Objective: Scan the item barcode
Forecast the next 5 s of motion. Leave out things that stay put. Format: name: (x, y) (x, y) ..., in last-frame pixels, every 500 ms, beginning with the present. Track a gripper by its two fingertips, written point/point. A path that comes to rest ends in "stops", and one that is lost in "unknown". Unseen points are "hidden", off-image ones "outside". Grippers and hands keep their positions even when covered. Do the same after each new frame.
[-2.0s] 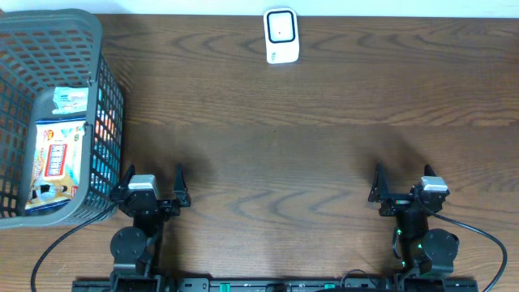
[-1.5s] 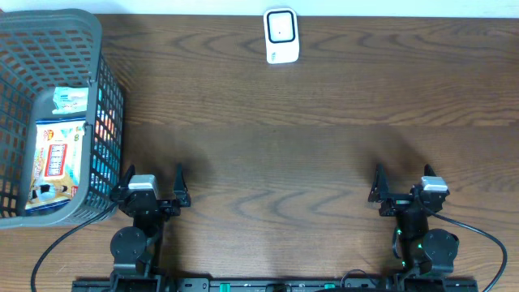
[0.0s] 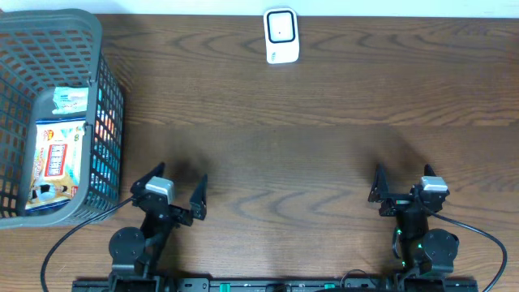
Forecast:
yellow and white snack bag: (57, 165) (57, 165) (57, 165) (57, 165) (57, 165) (57, 165) (57, 165) (57, 165) (57, 164) (57, 162) (27, 124)
robot's left gripper: (165, 165)/(205, 176) (164, 144)/(205, 158) (154, 100)/(201, 114) (123, 74)/(176, 79) (8, 88)/(58, 52) outside/(11, 96) (10, 152)/(50, 125) (18, 178)/(55, 151) (44, 187)/(78, 162) (61, 176)/(67, 172) (37, 152)/(38, 151)

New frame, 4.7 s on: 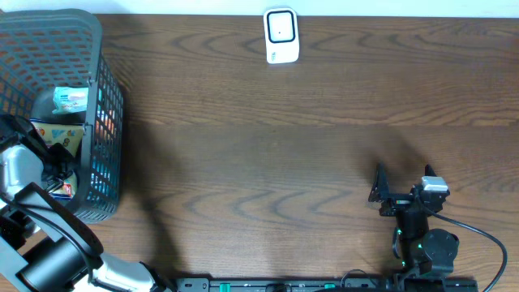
yellow and white snack bag: (57, 161) (6, 99) (18, 74) (115, 63) (233, 88) (265, 118) (291, 143) (296, 151) stops
robot's left gripper: (62, 173)/(63, 172) (2, 134)/(3, 132) outside (141, 78)/(143, 78) (240, 115)/(241, 115) (271, 142)/(273, 143) (278, 158)/(280, 159) (283, 153)/(314, 169) (256, 104)/(294, 119) (113, 72)/(166, 65) outside/(41, 66)

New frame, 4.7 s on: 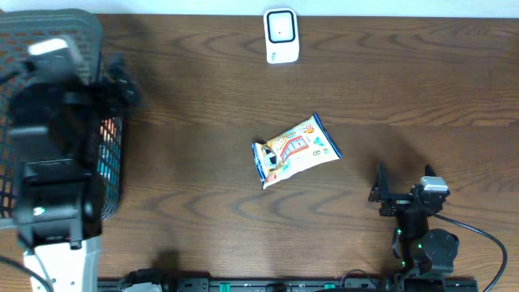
blue mouthwash bottle: (101, 169) (101, 169) (101, 169) (101, 169) (101, 169) (94, 170) (91, 170) (91, 170) (79, 169) (54, 143) (32, 132)
robot's left gripper: (54, 70)/(109, 53) outside/(43, 91) (33, 146)/(74, 123) (67, 174)/(102, 151) (72, 181)/(107, 161) (75, 185)/(109, 166) (77, 182)/(102, 168) (78, 181)/(100, 168) (72, 175)/(95, 162) (25, 141)/(53, 124) outside

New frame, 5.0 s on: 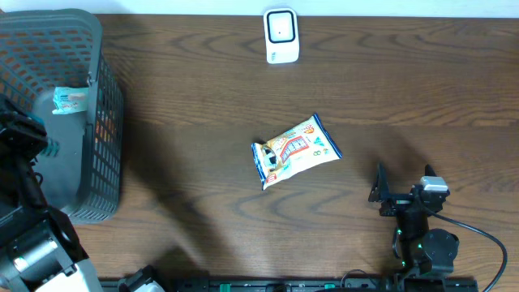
blue mouthwash bottle: (31, 131) (47, 97) (141, 83) (212, 107) (231, 132) (241, 142) stops
robot's left gripper: outside (27, 96)/(45, 75) (142, 77)/(158, 65) (203, 104)/(225, 96) (221, 127)/(245, 126) (232, 132)/(256, 133) (227, 131)/(261, 133) (191, 60)/(238, 66) outside/(49, 58) (5, 117)/(31, 84) (32, 108)/(55, 81)

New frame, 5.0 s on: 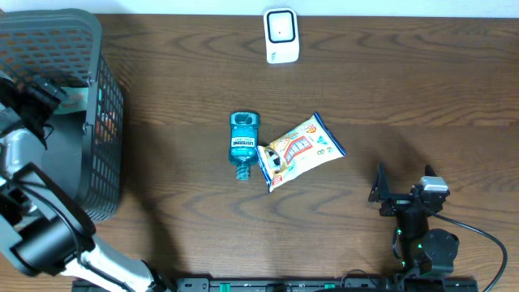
small mint-green packet: (75, 100) hidden hidden (81, 104) (81, 104) (81, 104) (84, 99) (84, 98) (69, 89) (32, 49) (87, 37)
small orange packet: (105, 126) (105, 128) (105, 135) stops
robot's left gripper: (30, 109)/(53, 81) (58, 98)/(93, 88) (68, 99)/(92, 93) (58, 94)/(77, 87) outside/(35, 49) (41, 110)/(78, 95) (55, 104)/(91, 96) (78, 101)/(80, 100) (44, 83)/(46, 82) outside/(1, 49) (38, 30)/(40, 28)

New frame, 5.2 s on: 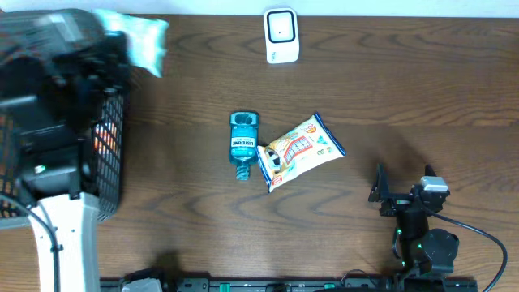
small mint-green packet: (134, 41) (198, 80) (239, 118) (264, 148) (275, 162) stops
robot's left gripper: (118, 37)/(120, 36) (185, 77)/(188, 77) (227, 116)/(229, 116) (265, 137)/(267, 138) (254, 146)/(275, 157) (253, 140)/(281, 156) (251, 108)/(284, 127) (232, 77)/(271, 96) (159, 24)/(211, 36) (10, 71)/(29, 28) (32, 122)/(26, 78)

